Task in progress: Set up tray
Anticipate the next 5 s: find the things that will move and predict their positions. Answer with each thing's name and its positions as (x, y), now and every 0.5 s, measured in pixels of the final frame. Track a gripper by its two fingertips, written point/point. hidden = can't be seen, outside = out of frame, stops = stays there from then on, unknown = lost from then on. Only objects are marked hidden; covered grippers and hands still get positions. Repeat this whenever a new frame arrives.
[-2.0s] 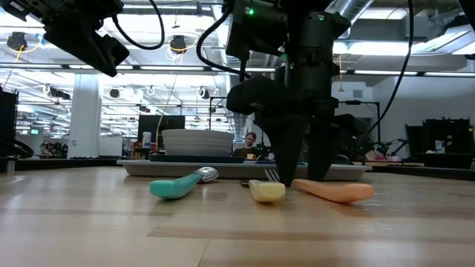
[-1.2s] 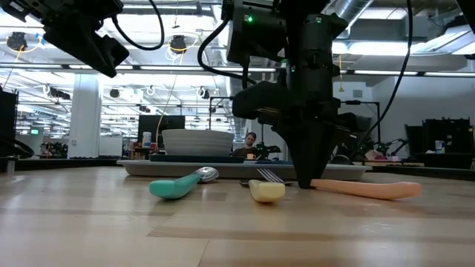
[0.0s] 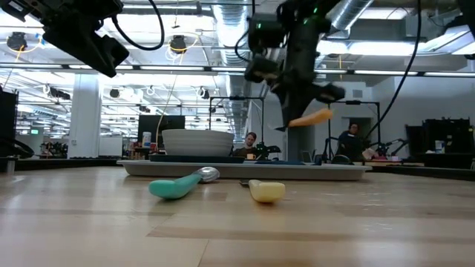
orange-handled fork: (305, 120) (292, 144) (287, 159) (290, 159) (287, 162) (284, 165) stops
robot's left gripper: (114, 73)/(106, 69) (113, 74)/(105, 69) (113, 74)/(105, 69) (113, 74)/(105, 69) (113, 74)/(105, 69) (113, 74)/(105, 69) (118, 67)/(110, 62) (156, 70)/(149, 64) (192, 87)/(194, 78) (207, 87)/(211, 78) (196, 80)/(203, 71)
robot's right gripper: (289, 127)/(291, 128) (276, 155)/(278, 156) (277, 162)/(278, 162) (283, 163)/(285, 163) (280, 163)/(285, 163) (278, 160)/(286, 161) (295, 136)/(302, 135) (330, 67)/(331, 66) (345, 14)/(345, 15) (356, 11)/(356, 12) (361, 5)/(360, 8)

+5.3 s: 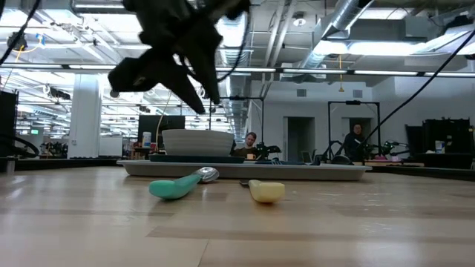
teal-handled spoon: (183, 184) (183, 184) (183, 184) (183, 184) (183, 184) (183, 184) (182, 184) (176, 184) (169, 184) (186, 159) (236, 112)
robot's left gripper: (205, 111)/(217, 103) (208, 125)/(222, 122) (196, 129)/(210, 126) (192, 140)/(214, 137) (190, 168)/(213, 167) (191, 168)/(214, 167) (189, 186)/(212, 187) (183, 199)/(201, 201) (189, 200)/(193, 200) (206, 166)/(210, 166) (250, 122)/(254, 121)
robot's right gripper: (361, 4)/(360, 7) (362, 3)/(361, 6) outside outside stops

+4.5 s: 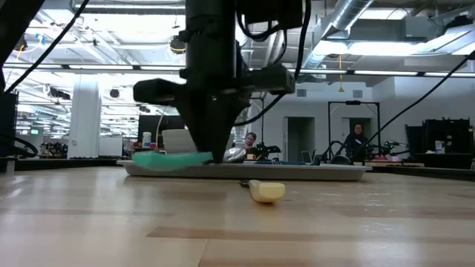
teal-handled spoon: (186, 159) (236, 112) (270, 112) (273, 122) (274, 138) (280, 149) (280, 139) (262, 100) (228, 50) (219, 16) (228, 20)
robot's left gripper: (206, 166)/(210, 166) (250, 122)/(254, 121) (276, 116)/(278, 116) (269, 125)/(271, 125) (269, 137)/(270, 136) (276, 148)/(278, 147) (276, 149)/(278, 148) (267, 101)/(269, 100) (242, 52)/(245, 51) (237, 11)/(240, 10) (245, 15)/(248, 15)

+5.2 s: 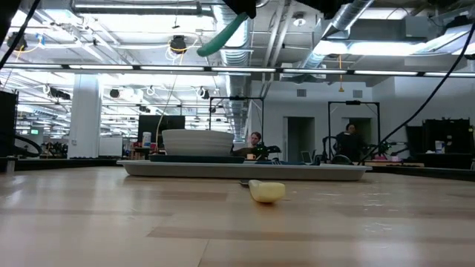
teal-handled spoon: (232, 27) (235, 38) (235, 38) (238, 39) (236, 41) (231, 45) (235, 53) (242, 56) (247, 49) (252, 42) (284, 51)
robot's left gripper: (246, 19)/(249, 18) (249, 25)/(252, 24) (250, 24)/(253, 24) (249, 26)/(254, 26) (250, 27)/(253, 27) (246, 28)/(248, 28) (251, 37)/(253, 37) (253, 37)/(255, 37) (250, 38)/(252, 38) (254, 33)/(256, 33) (250, 34)/(253, 34)
robot's right gripper: outside outside/(277, 3) outside/(274, 2) outside outside outside outside/(269, 3) (267, 15)/(267, 15) (273, 13)/(273, 13) (296, 13)/(296, 13) (318, 14)/(318, 14)

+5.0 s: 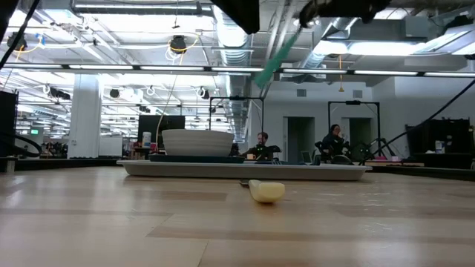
teal-handled spoon: (284, 51) (298, 73) (275, 109) (279, 139) (268, 139) (269, 146) (271, 153) (266, 153) (266, 158) (268, 161) (269, 161)
robot's left gripper: (250, 34)/(253, 34) (249, 14)/(252, 14) outside outside (153, 45)/(155, 44) (155, 49)/(156, 48) (155, 51)/(156, 50) stops
robot's right gripper: (318, 14)/(318, 14) (308, 46)/(308, 46) (282, 86)/(282, 86) (280, 115)/(280, 115) (268, 115)/(268, 115) (269, 132)/(269, 132) (267, 143)/(267, 143) (263, 142)/(263, 142) (260, 151)/(260, 151) (261, 155)/(261, 155) (264, 157)/(264, 157)

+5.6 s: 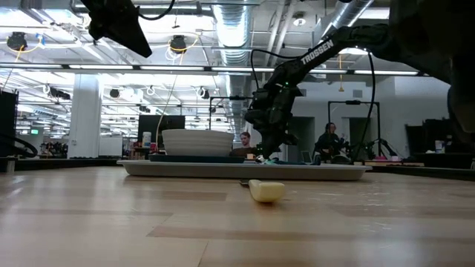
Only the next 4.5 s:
robot's left gripper: (149, 57)/(150, 56) (147, 58)/(148, 58) (147, 59)/(148, 58) (147, 59)/(148, 58) (147, 59)/(148, 58) (137, 65)/(138, 64) (114, 38)/(113, 37) outside outside outside
robot's right gripper: (264, 158)/(264, 158) (266, 160)/(266, 160) (267, 160)/(267, 160) (266, 160)/(268, 161) (264, 147)/(271, 151) (264, 98)/(270, 102) (249, 92)/(259, 97) (227, 113)/(243, 119) (235, 159)/(257, 163) (232, 163)/(254, 167)

